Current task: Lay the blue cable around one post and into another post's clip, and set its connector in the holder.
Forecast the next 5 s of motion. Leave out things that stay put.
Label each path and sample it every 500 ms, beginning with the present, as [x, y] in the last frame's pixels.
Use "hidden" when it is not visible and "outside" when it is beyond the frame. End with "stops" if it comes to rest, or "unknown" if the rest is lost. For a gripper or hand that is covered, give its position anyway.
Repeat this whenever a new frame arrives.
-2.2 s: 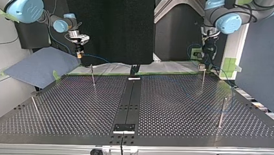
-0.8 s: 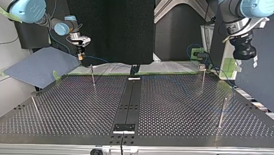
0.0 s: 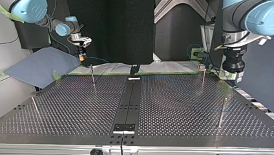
robot's left gripper: [233, 77] [241, 82] [229, 88] [230, 92] [232, 95] [235, 104] [230, 98] [231, 97] [231, 92] [237, 90] [237, 90]

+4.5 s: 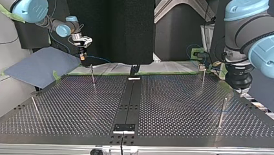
robot's left gripper: [237, 90] [237, 90] [237, 90] [228, 89] [196, 81] [176, 69] [155, 58] [142, 51] [135, 45] [128, 36] [126, 46]

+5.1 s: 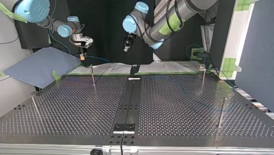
robot's left gripper: [126, 48] [124, 53] [125, 61] [123, 66] [119, 66] [123, 59] [124, 57] [121, 64] [122, 65] [121, 68] [121, 69]
robot's right gripper: [84, 57] [83, 56] [80, 57] [68, 57] [70, 59] [72, 59] stops

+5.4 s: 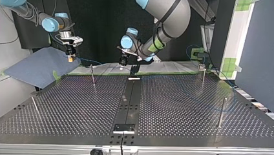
blue cable: [175, 79] [175, 79] [175, 79] [173, 78] [171, 78] stops
robot's left gripper: [121, 68] [121, 68] [121, 68] [113, 67] [106, 64] [105, 65] [108, 62] [109, 64] [111, 67] [110, 68] [111, 69]
robot's right gripper: [72, 59] [72, 59] [72, 59] [67, 61] [61, 61] [60, 63] [61, 63] [64, 62] [63, 63] stops

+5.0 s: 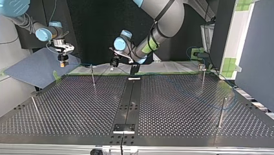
blue cable: [170, 78] [170, 79] [169, 79] [168, 79] [168, 78] [168, 79] [167, 82] [167, 80] [167, 76] [168, 73] [168, 73]
robot's left gripper: [111, 69] [111, 72] [110, 74] [111, 75] [112, 73] [113, 75] [114, 78] [114, 76] [111, 72] [113, 66] [106, 63]
robot's right gripper: [65, 64] [63, 68] [62, 70] [61, 72] [61, 72] [60, 74] [58, 76] [60, 76] [62, 76] stops

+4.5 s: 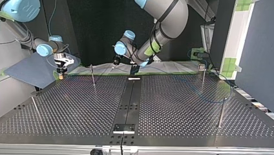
robot's left gripper: [113, 66] [106, 63] [104, 61] [106, 62] [106, 62] [107, 62] [105, 61] [101, 59] [104, 61] [111, 60] [119, 57]

